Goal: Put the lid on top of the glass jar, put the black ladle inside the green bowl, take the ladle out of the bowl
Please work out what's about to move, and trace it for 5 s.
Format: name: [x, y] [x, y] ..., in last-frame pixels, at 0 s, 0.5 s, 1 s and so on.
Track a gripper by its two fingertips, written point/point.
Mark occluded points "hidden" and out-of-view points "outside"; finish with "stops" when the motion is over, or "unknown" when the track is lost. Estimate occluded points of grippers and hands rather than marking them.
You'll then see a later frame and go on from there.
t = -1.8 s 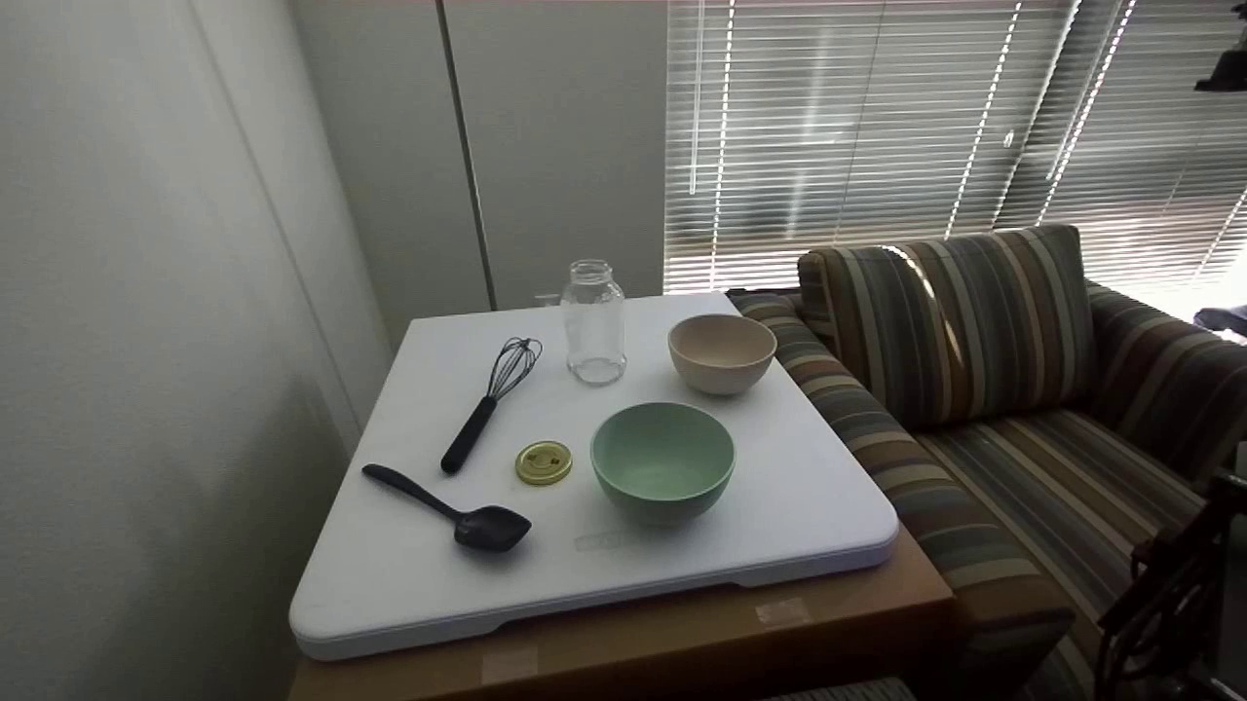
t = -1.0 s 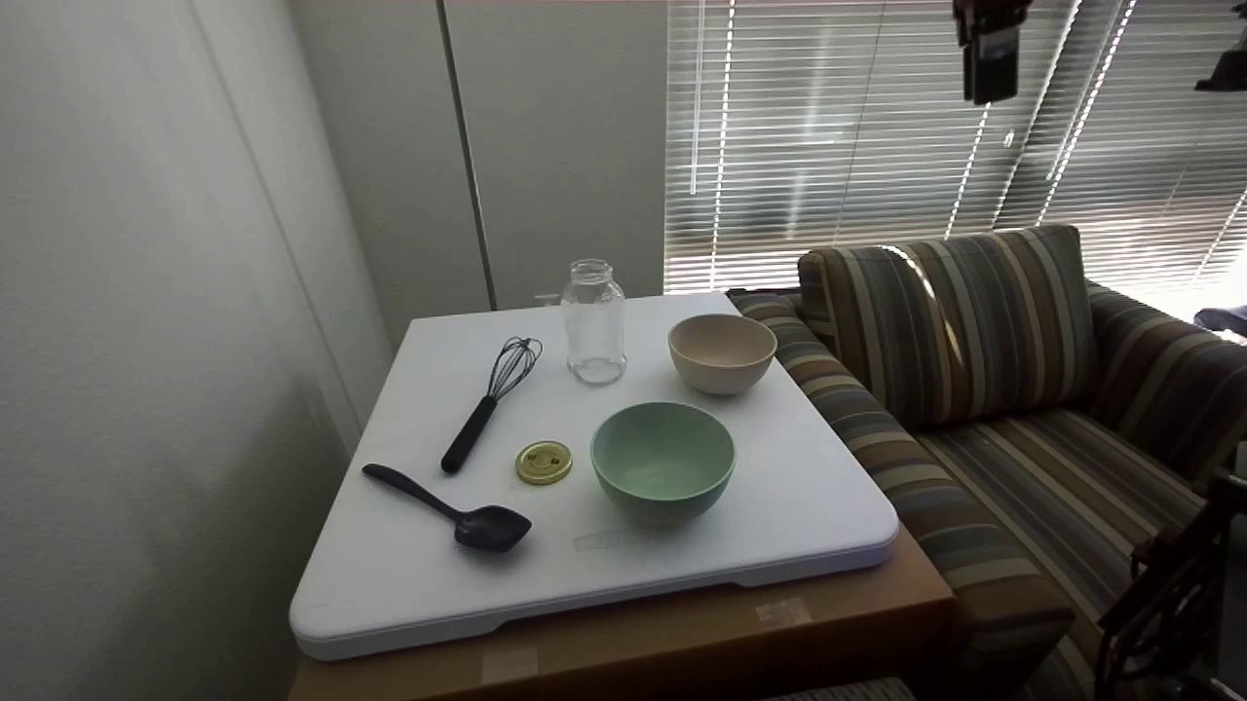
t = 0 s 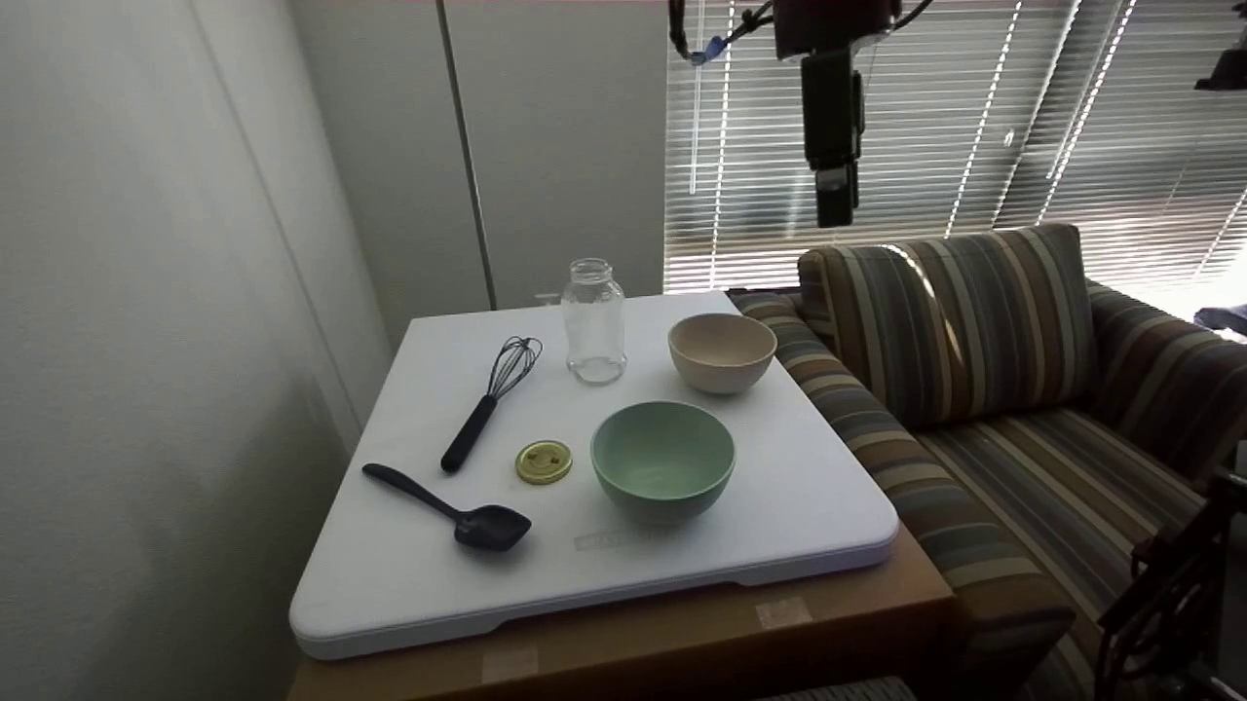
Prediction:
gripper: [839, 207]/[833, 223] [672, 257]/[663, 262] [570, 338]/[576, 365] [531, 390]/[551, 428] [518, 407]/[535, 450] [519, 423]/[537, 469] [514, 418]/[529, 465] [543, 414]/[545, 461] [554, 433]/[549, 480] [531, 437]/[527, 487] [533, 431]/[531, 482]

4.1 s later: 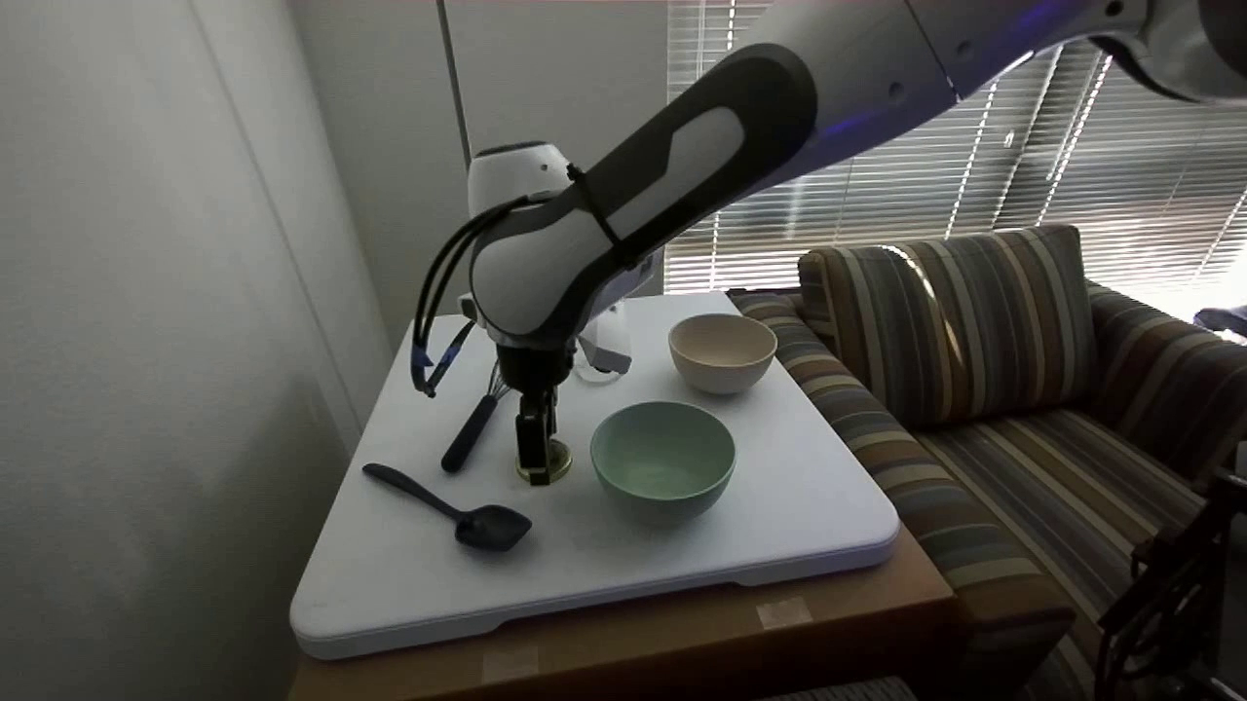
gold metal jar lid: [544, 461] [545, 461] [547, 460] [546, 464] [543, 477] [535, 480] [528, 483] stops
gripper: [547, 433]/[543, 480] [531, 436]/[528, 487] [536, 428]/[535, 479] [559, 440]/[550, 479] [559, 456]/[553, 476] [546, 430]/[546, 477] [518, 422]/[526, 480] [509, 406]/[516, 466] [542, 446]/[553, 506] [536, 463]/[553, 520] [528, 459]/[552, 513]

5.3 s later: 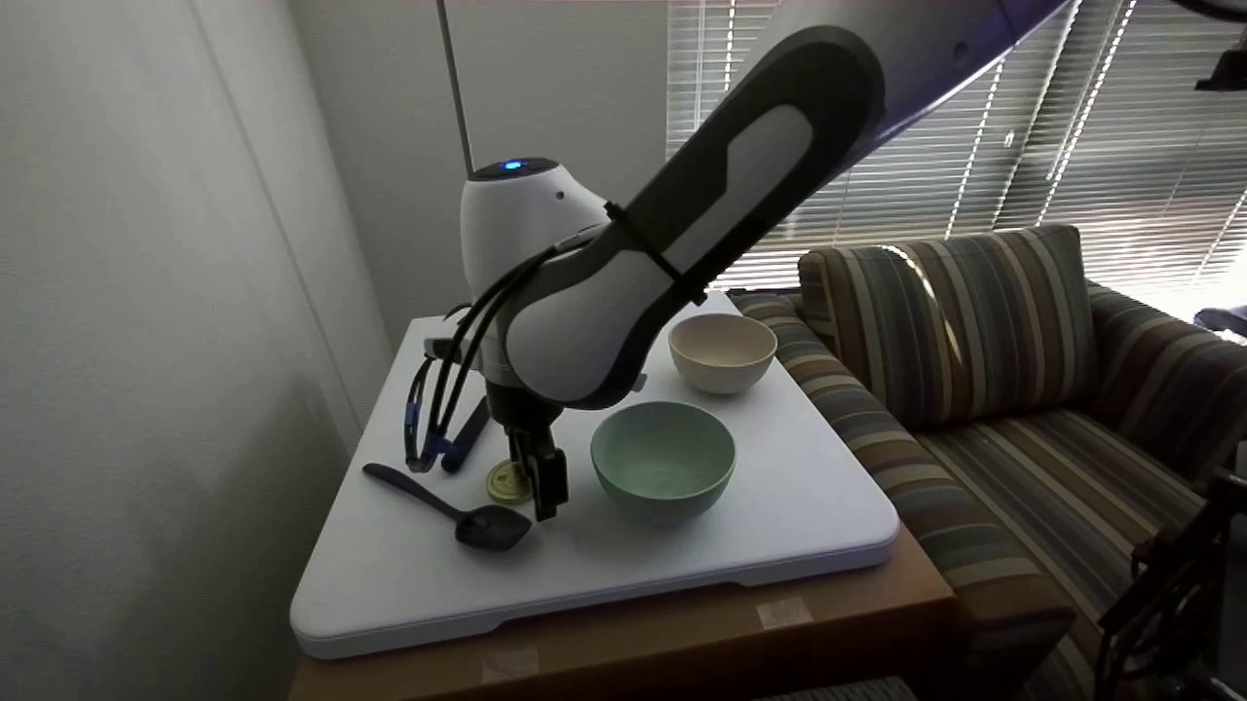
gold metal jar lid: [514, 483] [514, 483] [515, 484] [519, 479] [509, 433] [494, 305] [497, 194] [520, 153] [529, 149] [562, 166] [595, 183]
gripper: [519, 459]/[545, 512] [499, 449]/[525, 502] [505, 456]/[532, 507] [516, 467]/[535, 503] [508, 418]/[524, 453] [464, 293]/[477, 324] [501, 179]/[505, 195] [537, 154]/[537, 167] [527, 144]/[524, 153] [550, 159]/[548, 174] [604, 174]/[605, 194]

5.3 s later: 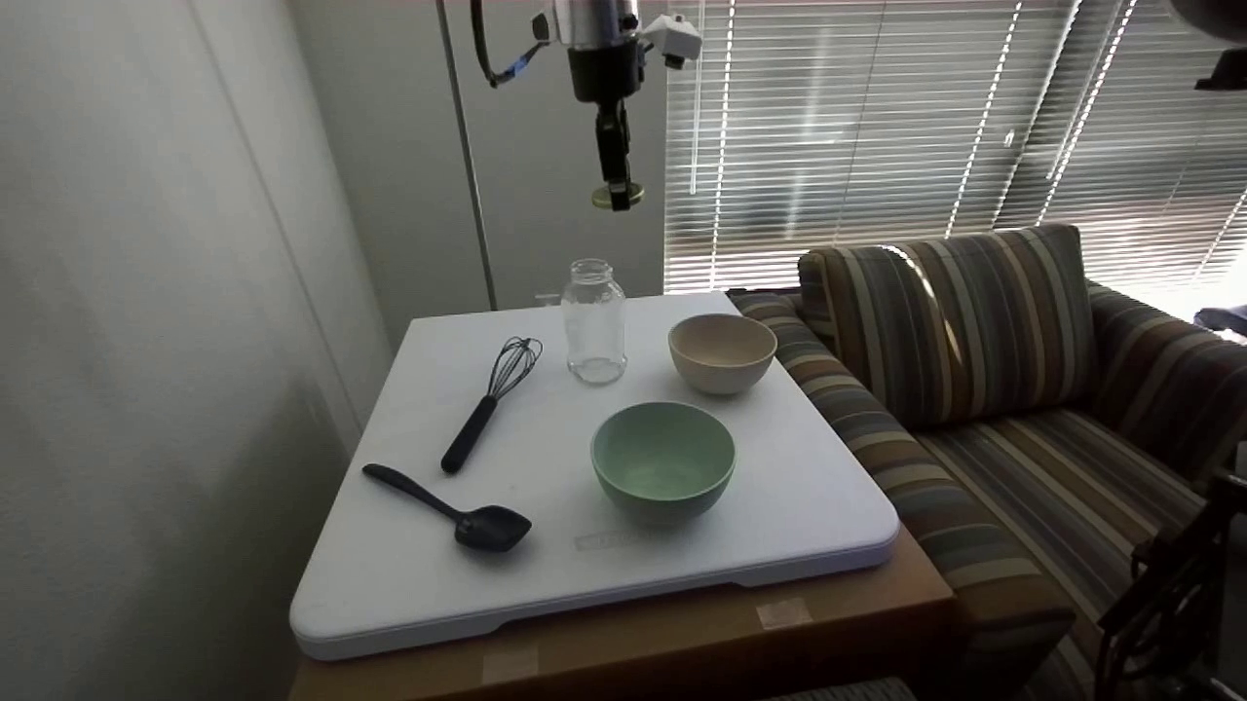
gold metal jar lid: [618, 195] [602, 209] [590, 221] [585, 232] [587, 241] [590, 244] [594, 253] [591, 255] stops
gripper: [622, 188]/[622, 207] [615, 201]/[610, 223] [591, 207]/[585, 231] [592, 220]/[586, 245] [596, 231]/[585, 253] [597, 231]/[586, 253] [606, 248]/[595, 271] [600, 244]/[588, 267] [604, 249]/[591, 272] [602, 251]/[588, 273] [592, 253]/[577, 274]

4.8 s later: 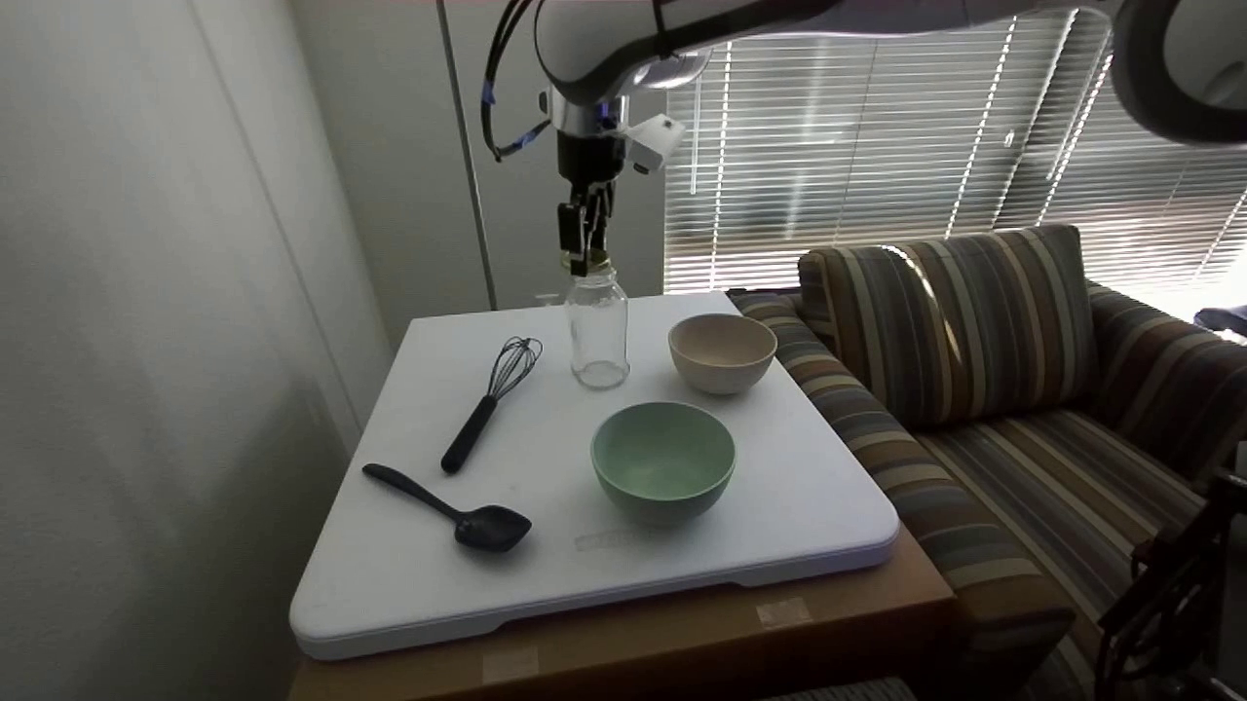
gripper: [596, 252]/[581, 273] [591, 253]/[576, 275] [599, 248]/[585, 270] [623, 251]/[607, 273] [612, 253]/[595, 273] [609, 251]/[592, 273] [607, 242]/[590, 264] [608, 233]/[591, 255] [611, 246]/[592, 267] [605, 247]/[586, 267] [600, 252]/[582, 273]

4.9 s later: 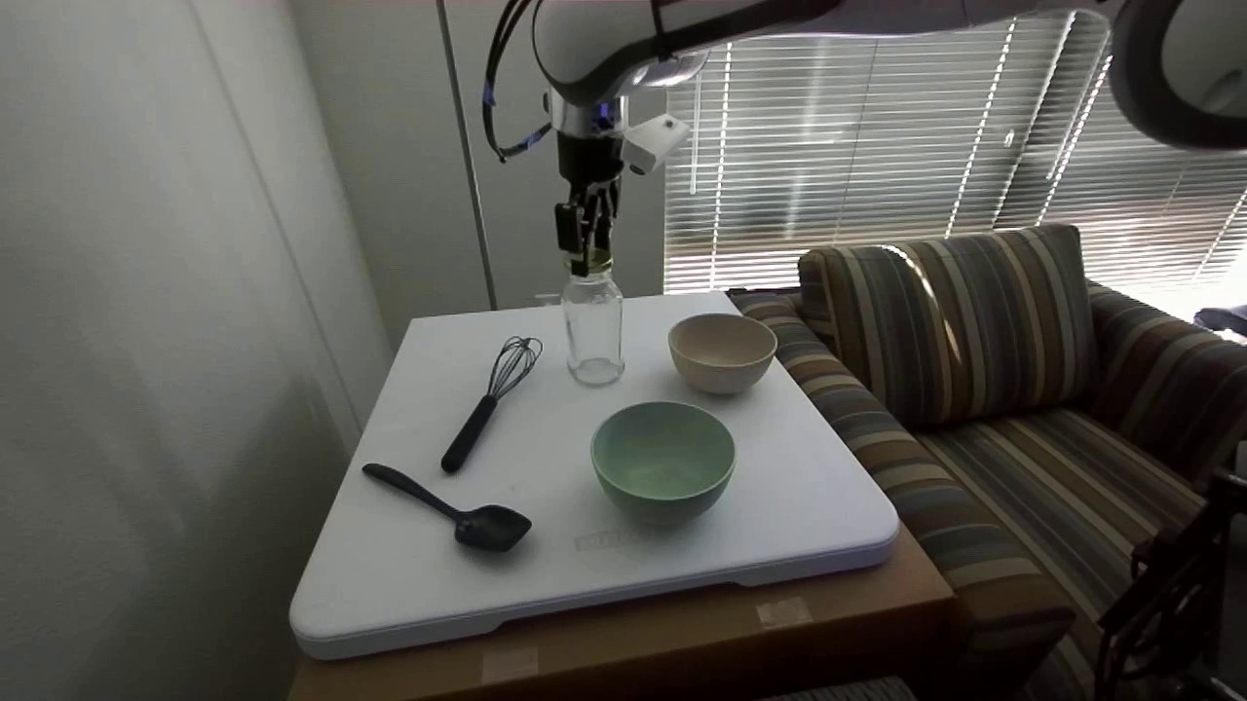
gripper: [601, 252]/[582, 273] [600, 252]/[581, 272] [598, 253]/[579, 273] [603, 258]/[585, 279] [607, 261]/[587, 282] [610, 235]/[585, 263] [583, 178]/[558, 208] [526, 187]/[506, 223] [508, 242]/[488, 282] [514, 308]/[475, 350] [523, 378]/[478, 427]

